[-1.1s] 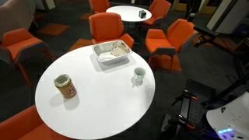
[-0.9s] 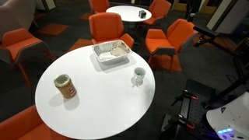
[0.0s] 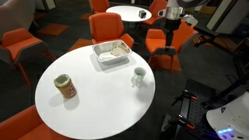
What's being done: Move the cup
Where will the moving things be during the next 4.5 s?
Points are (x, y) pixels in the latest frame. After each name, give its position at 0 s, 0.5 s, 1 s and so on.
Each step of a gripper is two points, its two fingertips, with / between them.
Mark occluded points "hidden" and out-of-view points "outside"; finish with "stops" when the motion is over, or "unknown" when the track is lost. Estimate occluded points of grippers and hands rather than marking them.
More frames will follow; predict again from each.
white mug: (139, 75) (139, 75) (139, 75) (139, 75) (139, 75) (139, 76) (139, 86) (137, 94) stops
gripper: (166, 45)/(166, 51) (154, 58)/(153, 65) (150, 67)/(148, 73) (145, 65)/(142, 71) (141, 71)/(140, 74) (140, 72)/(140, 72) (139, 81)/(139, 82) (139, 89)/(139, 90) (138, 89)/(138, 90) (140, 82)/(139, 88)

